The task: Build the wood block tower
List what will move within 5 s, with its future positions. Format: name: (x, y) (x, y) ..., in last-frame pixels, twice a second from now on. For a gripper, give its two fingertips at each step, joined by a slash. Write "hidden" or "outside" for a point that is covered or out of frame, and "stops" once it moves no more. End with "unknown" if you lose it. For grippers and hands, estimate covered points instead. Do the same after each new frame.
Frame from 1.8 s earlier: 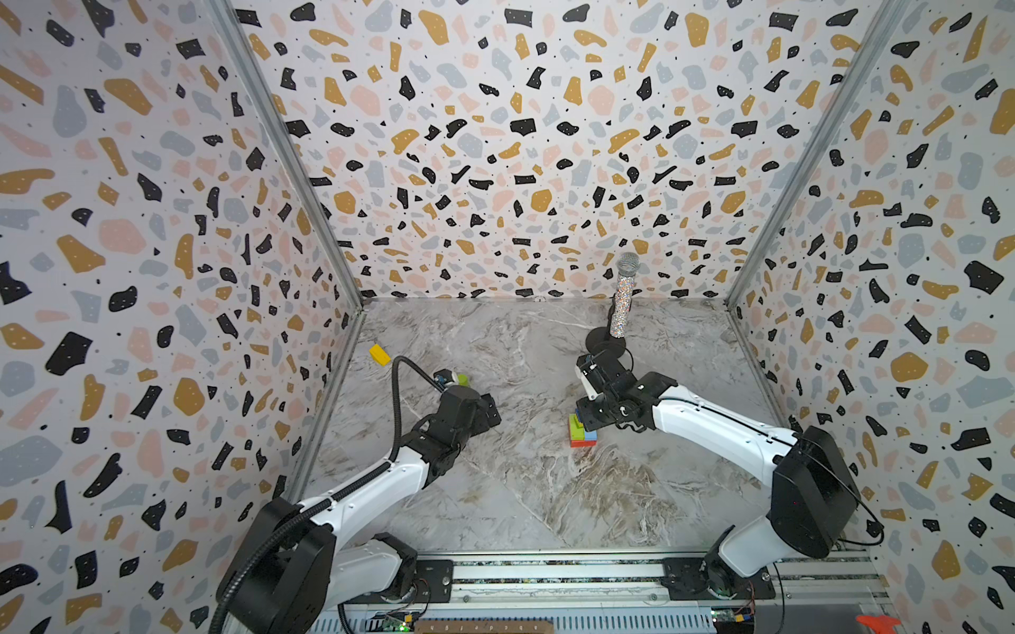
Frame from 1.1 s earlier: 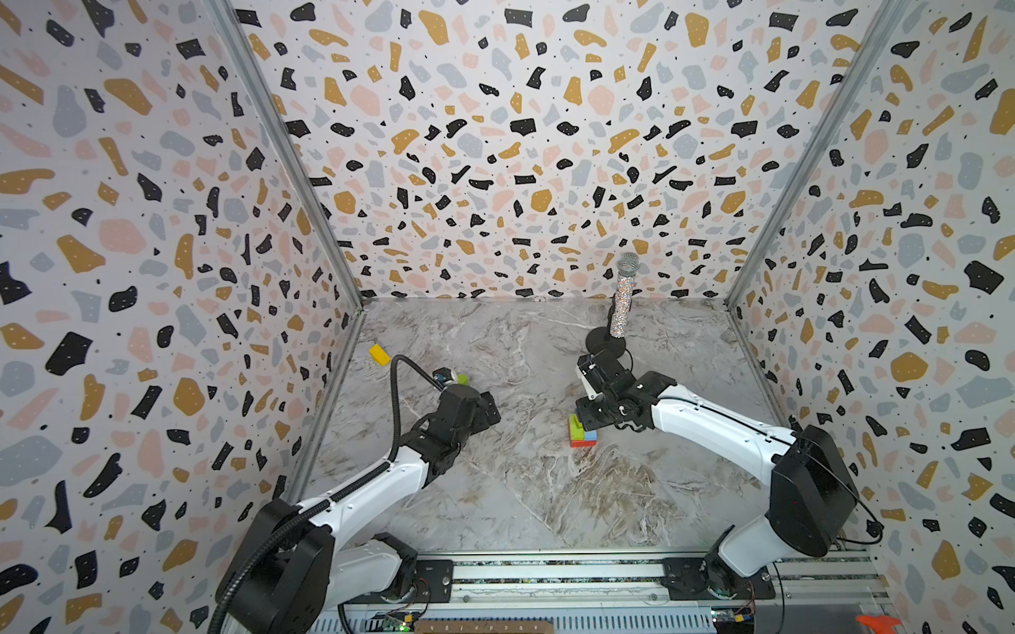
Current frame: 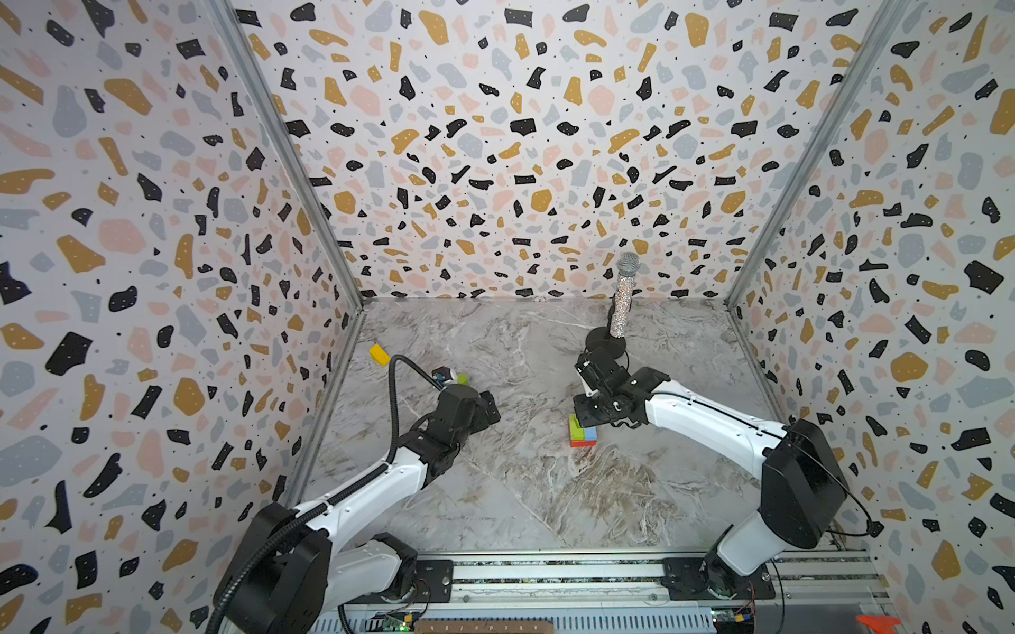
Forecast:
left gripper: (482, 396)/(498, 417) (482, 396)/(498, 417) (482, 393)/(498, 414) (484, 380)/(500, 403) (480, 372)/(496, 394) (460, 373)/(480, 384) (452, 377)/(474, 382) (453, 377)/(473, 382) (455, 378)/(472, 382) (464, 376)/(480, 380) (479, 372)/(494, 376)
right gripper: (577, 409)/(587, 422) (577, 407)/(585, 422) (578, 404)/(586, 420) (585, 392)/(595, 414) (603, 393)/(617, 421) (603, 402)/(624, 431) stops

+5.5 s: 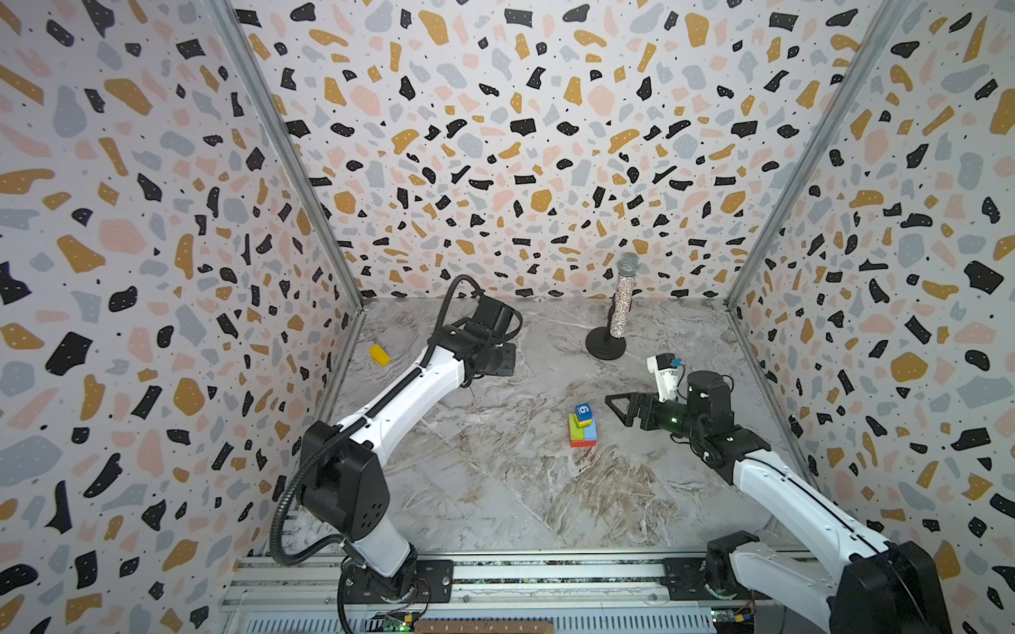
left gripper: (493, 368)/(509, 372) (530, 383)/(544, 388) (567, 398)/(580, 404) (580, 403)/(593, 409) stops

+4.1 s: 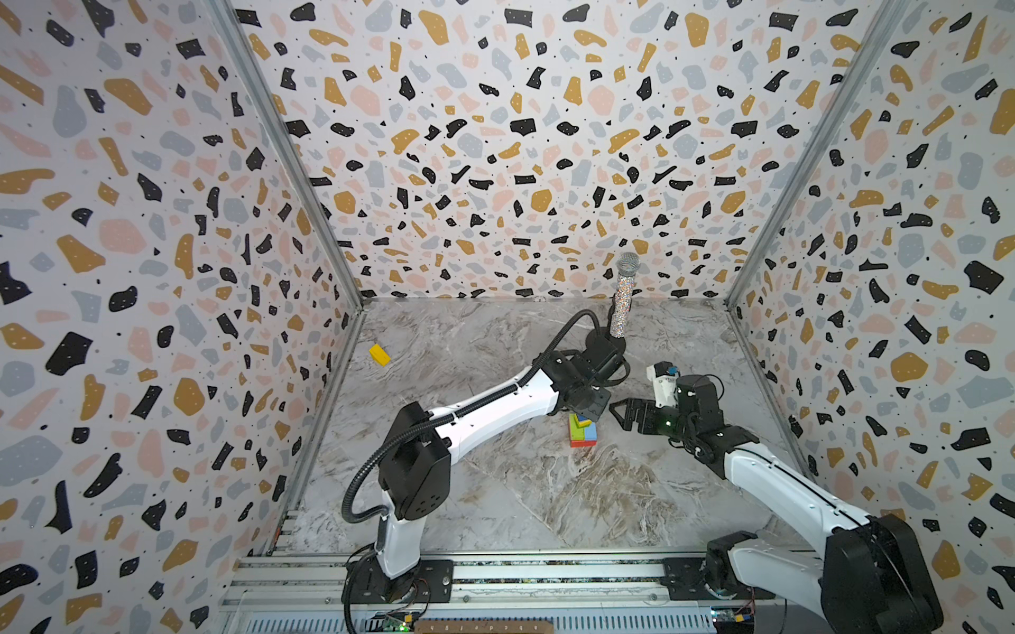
left gripper: (580, 406)/(595, 412) (580, 406)/(595, 412) (580, 406)/(595, 412) (574, 400)/(589, 406) (544, 370)/(560, 378) (513, 340)/(532, 350) (472, 328)/(492, 337) (424, 329)/(445, 333) (385, 331)/(407, 331) (382, 340)/(405, 340) (382, 348)/(407, 349)
right gripper: (609, 404)/(628, 430) (609, 404)/(628, 430) (609, 404)/(628, 430) (609, 404)/(628, 429) (611, 403)/(630, 428) (613, 401)/(632, 427) (617, 394)/(635, 420) (621, 383)/(639, 408) stops

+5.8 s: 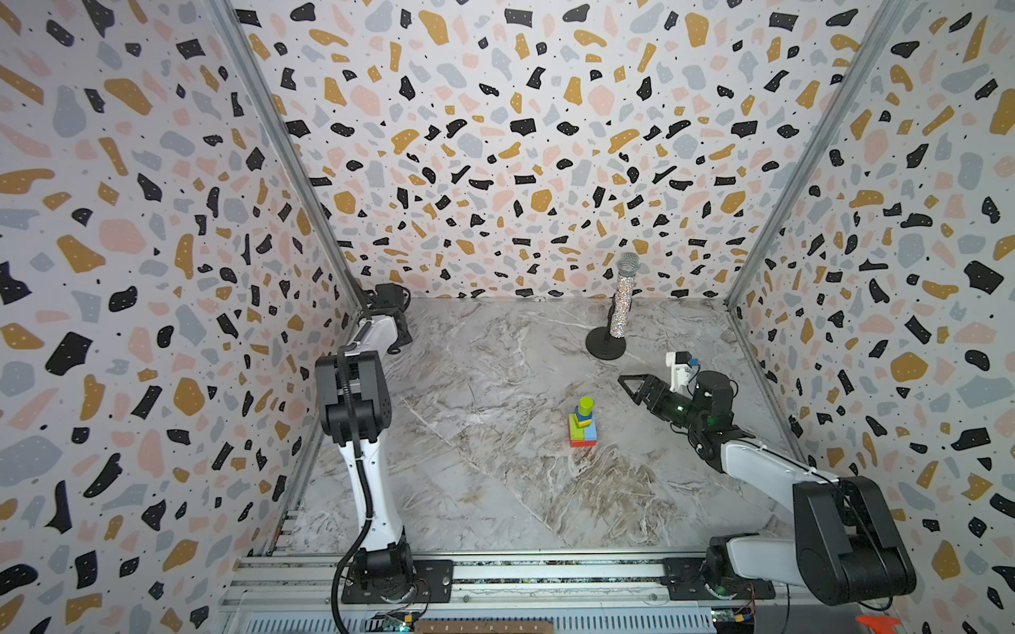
left gripper: (382, 346)/(408, 342) (369, 354)/(394, 348) (366, 357)/(393, 352) (365, 359)/(391, 354) (367, 358)/(388, 356) (368, 353)/(386, 353) (367, 348)/(385, 347) (375, 343)/(393, 342) (421, 336)/(437, 339) (473, 336)/(487, 344) (533, 376)/(547, 384)

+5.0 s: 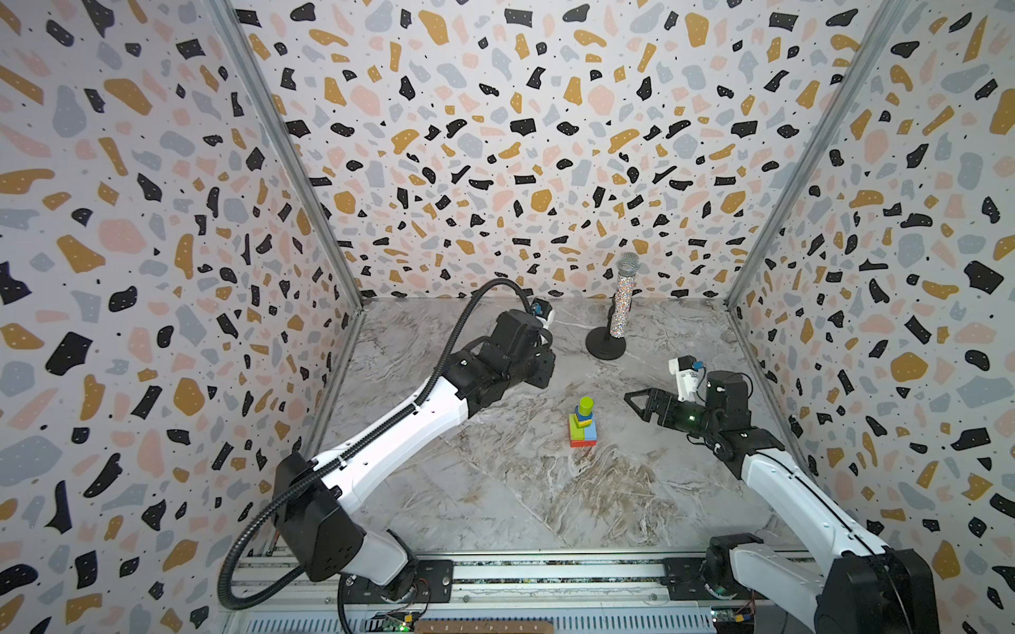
left gripper: (533, 376)/(547, 384) (571, 391)/(585, 401) (582, 398)/(596, 407) stops

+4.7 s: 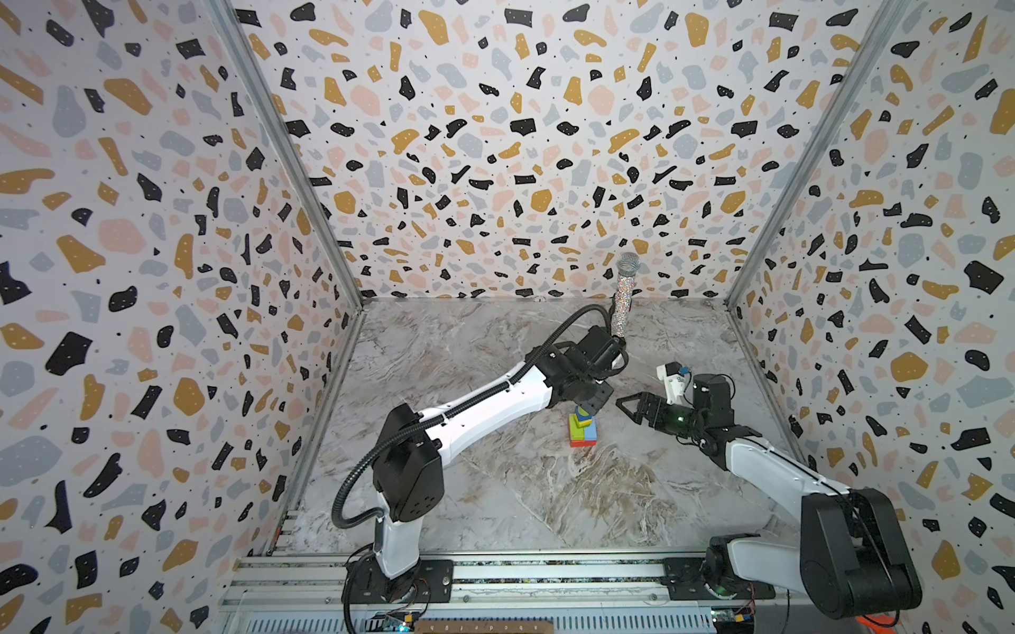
left gripper: (585, 398)/(599, 407) (585, 398)/(599, 407) (582, 395)/(604, 407) (582, 391)/(605, 405) (571, 380)/(594, 393) (474, 383)/(520, 388) (388, 394)/(461, 388) (379, 402)/(450, 388) (365, 399)/(435, 385) (373, 401)/(433, 387) (376, 412)/(431, 398)
right gripper: (615, 399)/(639, 423) (615, 399)/(639, 423) (615, 399)/(639, 423) (615, 399)/(639, 423) (620, 396)/(643, 421) (637, 383)/(651, 413) (655, 382)/(660, 414) (669, 399)/(666, 432) (674, 395)/(666, 428) (669, 395)/(665, 428) (661, 382)/(660, 415)

